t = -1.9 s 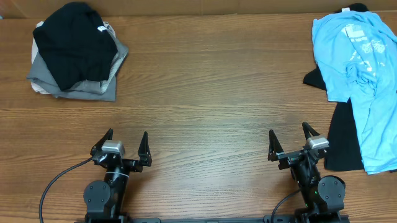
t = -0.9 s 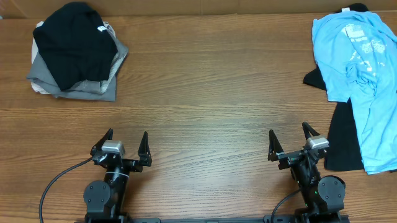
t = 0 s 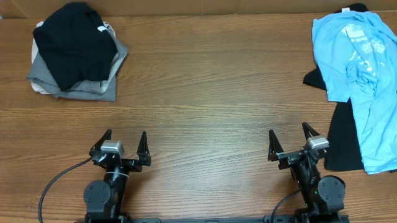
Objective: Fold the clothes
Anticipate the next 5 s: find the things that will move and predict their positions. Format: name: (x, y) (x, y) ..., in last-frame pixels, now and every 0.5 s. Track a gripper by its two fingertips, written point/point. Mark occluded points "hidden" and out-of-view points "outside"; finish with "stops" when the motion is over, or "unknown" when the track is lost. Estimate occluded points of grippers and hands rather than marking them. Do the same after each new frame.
robot's left gripper: (111, 131)/(143, 132) (111, 131)/(143, 132) (111, 131)/(143, 132) (108, 133)/(140, 132) (108, 134)/(140, 132) (102, 104)/(136, 102) (103, 74)/(138, 70) (122, 72)/(152, 68) (148, 73)/(171, 65) (166, 75)/(189, 69) (171, 77)/(197, 79)
robot's right gripper: (271, 131)/(302, 124) (271, 131)/(302, 124) (274, 128)/(306, 121) (274, 128)/(306, 122) (273, 129)/(305, 123) (278, 113)/(312, 107) (281, 76)/(318, 72) (271, 64)/(305, 62) (276, 78)/(309, 81) (284, 77)/(316, 84) (360, 64)/(387, 82)

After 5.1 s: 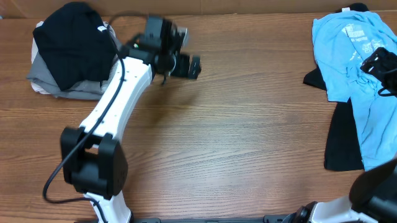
light blue printed T-shirt: (363, 78) (363, 78) (363, 78) (363, 78) (364, 78) (346, 80) (296, 89) (233, 112) (214, 120) stops
robot's left gripper: (172, 61)/(199, 64) (157, 22)/(191, 26) (160, 33)/(191, 36) (162, 33)/(193, 35) (164, 32)/(194, 35) (160, 23)/(188, 24) (94, 34)/(118, 28) (82, 42)/(106, 36) (148, 35)/(172, 40) (195, 59)/(213, 67) (197, 67)/(211, 73)
robot's right gripper: (360, 64)/(385, 81) (351, 69)/(368, 80) (347, 84)/(357, 90) (337, 96)/(347, 101) (342, 92)/(342, 92) (348, 68)/(348, 68) (235, 70)/(235, 70) (160, 139)/(164, 136) (241, 69)/(266, 72) (271, 69)/(294, 75) (272, 76)/(290, 81)

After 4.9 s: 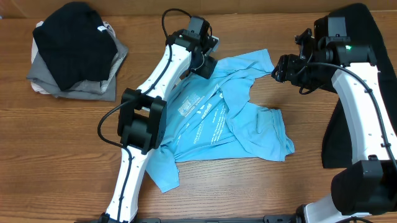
light blue printed T-shirt: (214, 120) (213, 119) (195, 114) (195, 114) (195, 115) (195, 115) (196, 114) (200, 112) (204, 110) (208, 107) (209, 102)
robot's left gripper: (198, 65)/(212, 71) (195, 66)/(195, 66) (135, 43)/(144, 42) (120, 49)/(138, 40) (116, 34)/(140, 26) (141, 46)/(164, 42) (142, 46)/(164, 42) (145, 46)/(167, 42) (145, 44)/(167, 41) (146, 38)/(167, 34) (138, 29)/(161, 26)
robot's right gripper: (272, 77)/(290, 81) (274, 74)/(287, 77) (273, 78)/(280, 80) (270, 115)/(285, 117) (270, 128)/(286, 131) (275, 149)/(288, 153) (275, 146)/(283, 149) (278, 147)/(278, 147) (279, 103)/(279, 103) (299, 40)/(299, 40) (317, 51)/(317, 51)

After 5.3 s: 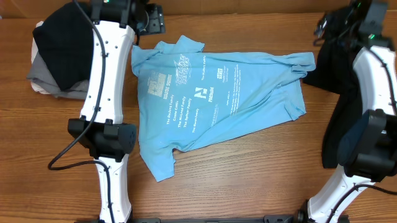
robot's left gripper: (130, 28)/(155, 24) (123, 36)/(151, 31) (138, 56)/(168, 52) (157, 111)/(183, 108) (165, 105)/(189, 100) (164, 102)/(188, 97) stops
robot's right gripper: (316, 25)/(343, 36) (320, 26)/(351, 40) (328, 61)/(363, 77) (300, 95)/(330, 107) (275, 81)/(295, 86) (276, 84)/(289, 87) (276, 88)/(288, 91) (271, 89)/(281, 91) (274, 90)/(279, 91) (273, 86)/(282, 87) (273, 86)/(280, 87)

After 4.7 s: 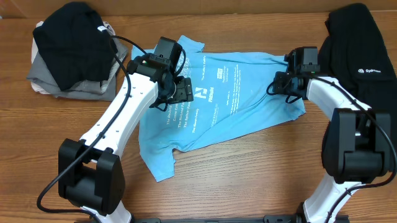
light blue printed T-shirt: (210, 98) (210, 98) (210, 98) (211, 99) (217, 104) (220, 109) (221, 115) stops
robot's left gripper: (162, 100)/(187, 96) (162, 100)/(187, 96) (162, 100)/(187, 96) (163, 96)/(188, 91) (145, 94)/(168, 85) (141, 97)/(166, 91) (140, 97)/(165, 92) (142, 90)/(167, 87) (145, 85)/(174, 86) (154, 115)/(177, 113) (141, 139)/(166, 138)
robot's right gripper: (274, 86)/(281, 87) (275, 85)/(278, 86) (275, 87)/(275, 87) (283, 86)/(283, 86) (309, 118)/(310, 118) (328, 152)/(328, 152) (320, 161)/(323, 163) (307, 114)/(324, 125) (283, 80)/(303, 89) (281, 79)/(303, 87) (281, 78)/(303, 86)

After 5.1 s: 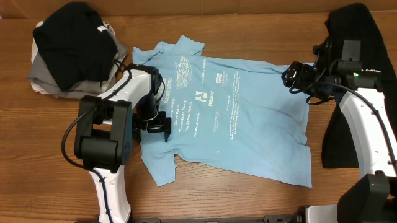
light blue printed T-shirt: (221, 116) (220, 118) (212, 126) (210, 126) (210, 126) (210, 126) (210, 126) (211, 126) (215, 121) stops
robot's left gripper: (141, 143)/(166, 141) (138, 151)/(162, 148) (126, 166)/(151, 161) (108, 99)/(140, 88) (145, 79)/(176, 75) (154, 86)/(184, 84) (152, 90)/(182, 89) (152, 87)/(181, 86) (151, 83)/(181, 81) (146, 58)/(179, 60) (125, 74)/(158, 68)
robot's right gripper: (281, 78)/(303, 86) (281, 78)/(303, 85) (281, 77)/(303, 84) (290, 64)/(312, 72) (289, 75)/(306, 82) (295, 83)/(309, 89) (294, 81)/(302, 86) (303, 55)/(303, 55) (300, 30)/(323, 43) (305, 35)/(333, 48) (288, 80)/(320, 90)

